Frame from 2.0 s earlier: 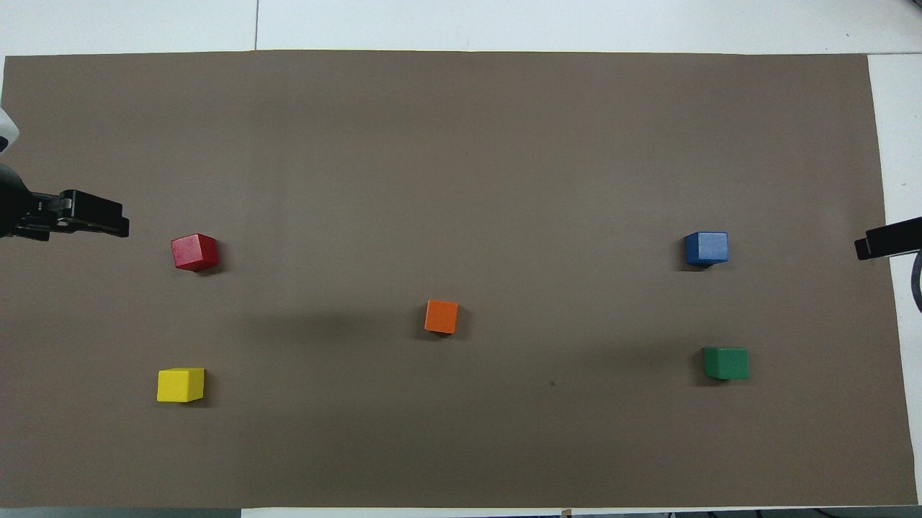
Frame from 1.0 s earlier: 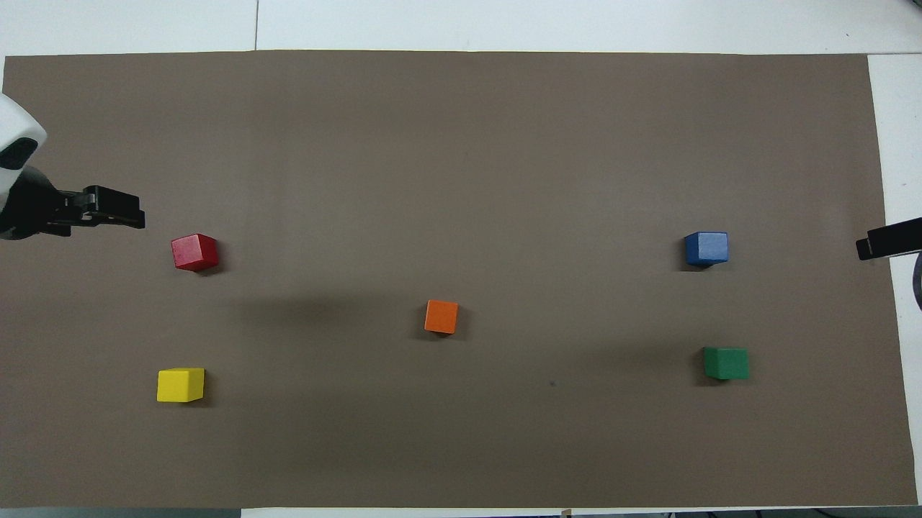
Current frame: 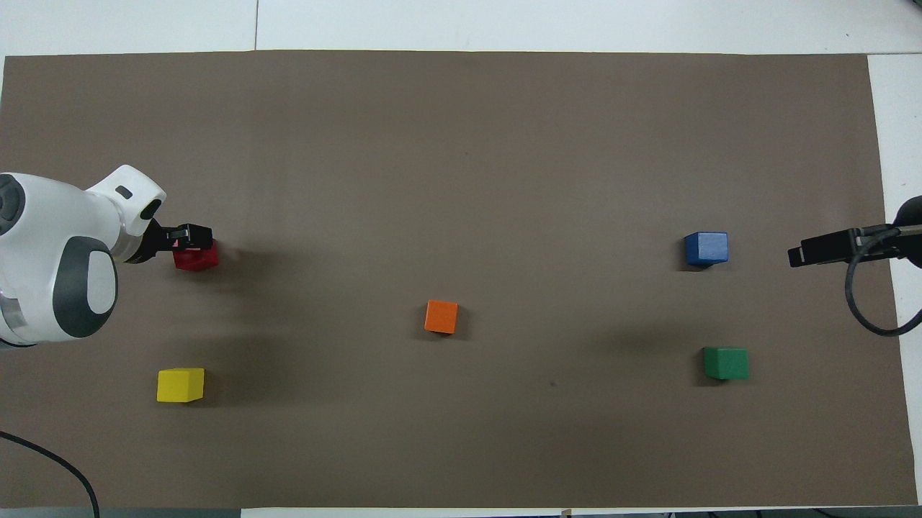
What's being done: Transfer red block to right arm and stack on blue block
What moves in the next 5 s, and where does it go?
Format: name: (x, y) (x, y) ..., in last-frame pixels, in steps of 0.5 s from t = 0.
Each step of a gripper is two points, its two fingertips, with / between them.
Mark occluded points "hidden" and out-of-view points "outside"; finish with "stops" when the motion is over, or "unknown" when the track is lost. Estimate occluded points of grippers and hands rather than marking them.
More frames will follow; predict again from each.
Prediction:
red block: (194, 252) (194, 252) (197, 243) (253, 248) (390, 295) (461, 316) (493, 343) (487, 362) (487, 368) (484, 377) (479, 378)
robot's left gripper: (204, 240)/(152, 247) (209, 244)/(160, 259) (200, 233)/(171, 244) (240, 224)/(212, 249) (410, 272)/(387, 308) (463, 290)/(455, 335) (493, 317)/(490, 362) (488, 334)/(486, 380) (489, 341)/(487, 386) (486, 347)/(484, 392) (482, 350)/(481, 397)
robot's right gripper: (855, 252)/(793, 257) (771, 261)/(731, 267) (694, 271)/(684, 276) (634, 298)/(659, 302) (547, 342)/(600, 356) (503, 378)/(564, 395) (484, 377)/(544, 393) (468, 368)/(529, 381) (460, 368)/(524, 382) (460, 381)/(499, 389) (457, 385)/(495, 393)

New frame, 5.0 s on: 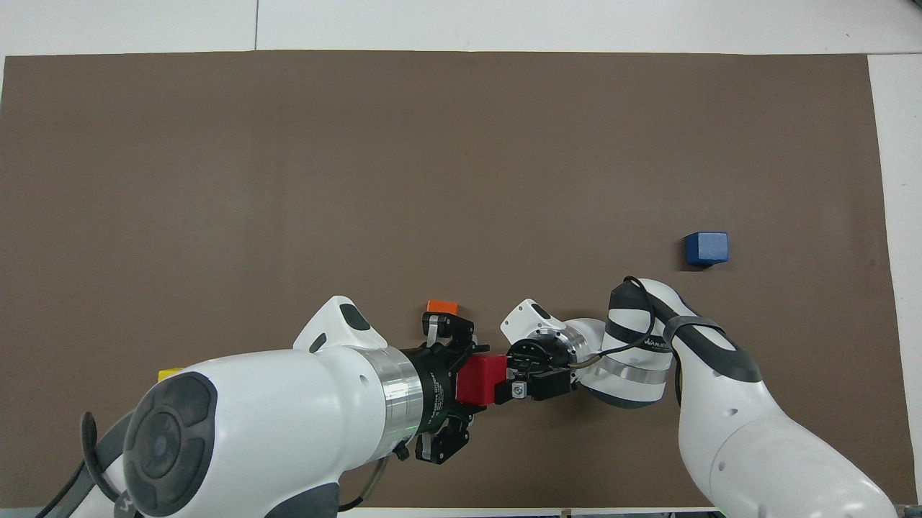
red block: (478, 378) (478, 378) (477, 378) (473, 349) (454, 308) (439, 276) (447, 256) (473, 258) (530, 260) (625, 262) (702, 270)
robot's left gripper: (482, 349)/(480, 399) (456, 324)/(452, 403) (333, 264)/(314, 335) (232, 227)/(184, 276) (193, 191)/(124, 215) (180, 210)/(107, 226) (193, 248)/(122, 262) (205, 243)/(134, 255) (214, 243)/(145, 257) (205, 237)/(135, 252) (171, 228)/(93, 245)
robot's right gripper: (457, 385)/(495, 393) (457, 386)/(496, 394) (458, 386)/(496, 393) (457, 358)/(492, 364) (439, 318)/(459, 324) (427, 281)/(434, 286) (442, 265)/(439, 267) (475, 264)/(463, 270) (539, 266)/(520, 274) (638, 265)/(611, 275) (723, 279)/(688, 280)

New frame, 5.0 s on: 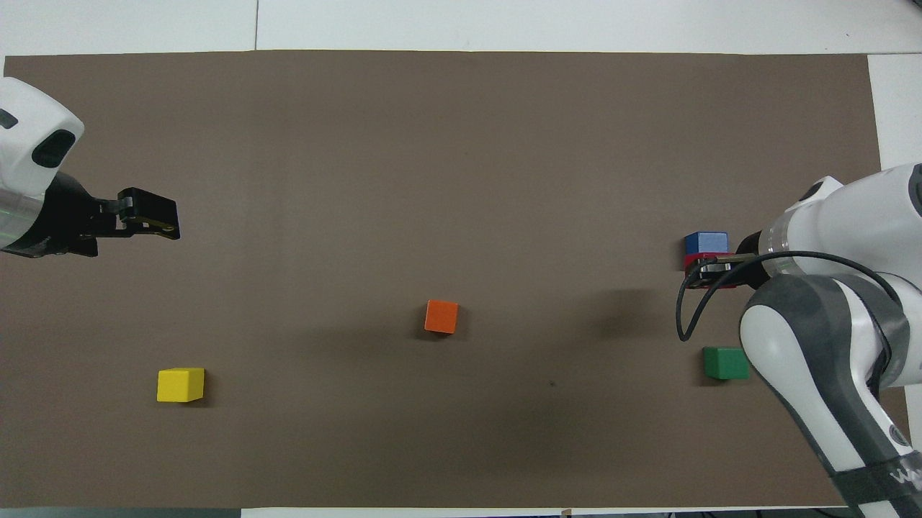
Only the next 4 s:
red block: (707, 270) (732, 270) (727, 257) stops
robot's right gripper: (728, 279)/(693, 280) (748, 278)/(715, 277) (742, 265)/(709, 264) (740, 260)/(707, 259) (743, 259)/(711, 258) (752, 260)/(702, 257) (783, 241)/(723, 241) (853, 220)/(781, 230) (913, 275)/(832, 283)

